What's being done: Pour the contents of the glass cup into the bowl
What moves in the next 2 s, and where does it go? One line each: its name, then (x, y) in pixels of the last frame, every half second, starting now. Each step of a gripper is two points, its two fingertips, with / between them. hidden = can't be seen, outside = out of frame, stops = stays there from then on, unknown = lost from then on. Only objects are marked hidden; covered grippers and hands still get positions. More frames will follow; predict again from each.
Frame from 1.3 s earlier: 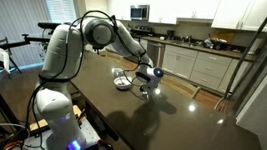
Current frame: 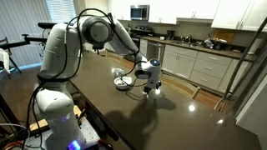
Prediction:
gripper: (148, 93)/(157, 89) (148, 93)/(157, 89) (150, 93)/(159, 89) (151, 91)/(159, 86) (153, 83)/(160, 77)

